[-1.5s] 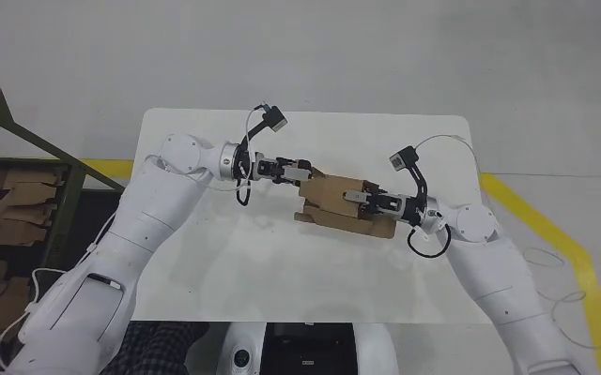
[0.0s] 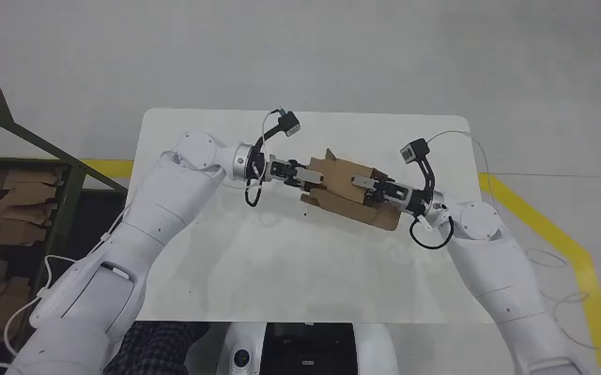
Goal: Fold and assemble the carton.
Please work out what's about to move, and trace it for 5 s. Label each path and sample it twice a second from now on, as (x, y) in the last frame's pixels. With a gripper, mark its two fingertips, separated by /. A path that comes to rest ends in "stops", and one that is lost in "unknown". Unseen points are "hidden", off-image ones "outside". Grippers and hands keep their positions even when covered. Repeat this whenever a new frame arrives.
brown cardboard carton: (347, 189) (346, 182) (346, 174) (346, 167) (348, 169) (351, 172) (349, 181) (347, 188) stops
robot's left gripper: (320, 181)/(322, 178) (323, 184)/(324, 182) (327, 188)/(329, 186) (327, 197)/(329, 198) (323, 197)/(323, 199) (301, 193)/(298, 194) (287, 183)/(283, 178) (299, 180)/(299, 171) (306, 180)/(305, 170) (307, 180)/(305, 167) (307, 181)/(295, 161)
robot's right gripper: (351, 179)/(351, 179) (353, 168)/(353, 168) (357, 156)/(357, 156) (346, 160)/(346, 160) (351, 159)/(351, 159) (353, 163)/(353, 163) (353, 175)/(353, 175) (349, 182)/(349, 182) (351, 177)/(351, 177) stops

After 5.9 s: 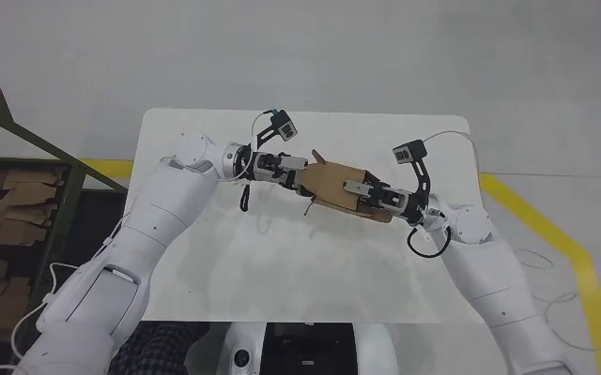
brown cardboard carton: (342, 188) (345, 185) (347, 182) (361, 170) (351, 173) (342, 187) (344, 188) (332, 209) (334, 206) (335, 203) (336, 201)
robot's left gripper: (319, 186)/(306, 163) (321, 185)/(308, 164) (319, 186)/(306, 164) (319, 190)/(305, 169) (319, 189)/(303, 169) (317, 192)/(302, 172) (310, 184)/(293, 165) (302, 174)/(284, 155) (301, 167)/(282, 148) (310, 178)/(293, 157) (315, 187)/(299, 165)
robot's right gripper: (343, 184)/(343, 184) (343, 186)/(342, 186) (352, 178)/(352, 178) (368, 161)/(367, 161) (354, 168)/(354, 168) (343, 184)/(342, 184) (347, 184)/(347, 184) (332, 206)/(332, 206) (328, 214)/(328, 215) (336, 201)/(336, 201) (338, 196)/(338, 196)

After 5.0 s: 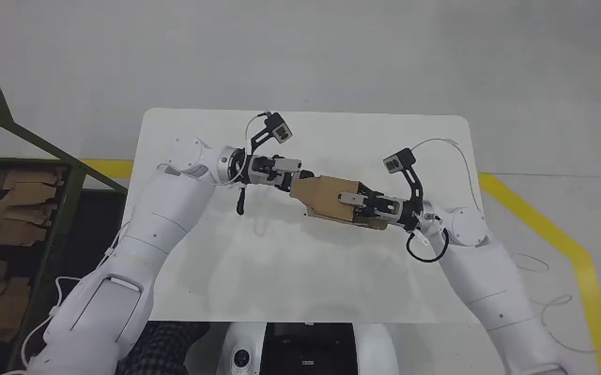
brown cardboard carton: (336, 201) (340, 198) (345, 196) (343, 196) (346, 194) (349, 194) (352, 194) (352, 196) (349, 197) (350, 195) (357, 196)
robot's left gripper: (315, 187)/(299, 165) (315, 185)/(299, 163) (306, 178)/(301, 159) (309, 182)/(316, 170) (308, 186)/(319, 173) (308, 187)/(319, 174) (312, 194)/(325, 183) (317, 199)/(330, 189) (320, 199)/(333, 191) (318, 195)/(330, 185) (308, 178)/(320, 182)
robot's right gripper: (338, 196)/(338, 196) (343, 193)/(342, 193) (348, 191)/(348, 191) (343, 190)/(343, 190) (349, 189)/(349, 189) (354, 189)/(353, 189) (356, 187)/(356, 187) (356, 190)/(355, 190) (352, 190)/(352, 190) (354, 188)/(353, 188) (356, 187)/(356, 187)

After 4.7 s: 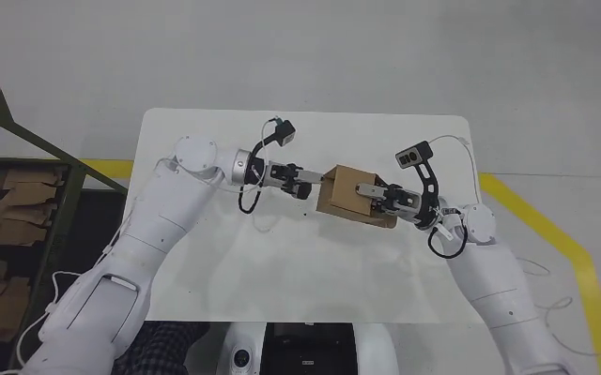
brown cardboard carton: (352, 195) (360, 196) (358, 196) (358, 196) (356, 205) (354, 202) (351, 201) (345, 205) stops
robot's left gripper: (311, 189)/(322, 179) (308, 166)/(319, 183) (308, 165)/(318, 202) (309, 164)/(319, 201) (315, 156)/(319, 208) (324, 163)/(326, 222) (321, 173)/(317, 233) (322, 175)/(316, 233) (330, 179)/(323, 236) (332, 182)/(328, 229) (333, 185)/(330, 222)
robot's right gripper: (356, 188)/(355, 188) (361, 185)/(361, 186) (358, 183)/(357, 183) (358, 183)/(357, 183) (354, 192)/(354, 193) (357, 186)/(356, 186) (346, 190)/(345, 191) (336, 196)/(335, 196) stops

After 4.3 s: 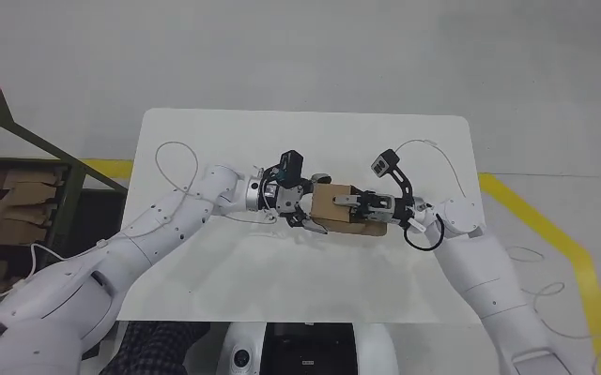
robot's left gripper: (331, 180)/(325, 235) (333, 183)/(330, 224) (332, 185)/(330, 222) (331, 184)/(328, 221) (327, 181)/(324, 219) (332, 182)/(328, 223) stops
robot's right gripper: (333, 199)/(333, 200) (332, 198)/(332, 198) (334, 195)/(332, 198) (342, 193)/(339, 198) (352, 196)/(352, 196) (336, 200)/(336, 200) (328, 202)/(328, 202) (323, 203)/(322, 203) (332, 205)/(332, 205) (322, 210)/(322, 210) (318, 210)/(318, 210)

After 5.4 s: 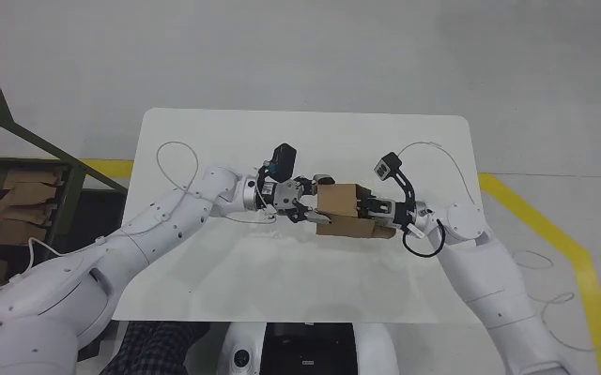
brown cardboard carton: (348, 211) (346, 208) (341, 210) (336, 212) (336, 213) (339, 214) stops
robot's left gripper: (334, 182)/(330, 223) (330, 180)/(328, 219) (324, 183)/(324, 214) (321, 191)/(321, 224) (322, 194)/(321, 228) (326, 193)/(324, 228) stops
robot's right gripper: (333, 203)/(333, 203) (354, 194)/(354, 195) (390, 189)/(390, 189) (362, 232)/(362, 232) (354, 223)/(354, 224) (366, 205)/(366, 205) (363, 190)/(363, 190) (347, 205)/(347, 205) (399, 205)/(399, 205) (381, 214)/(381, 214) (368, 221)/(367, 222)

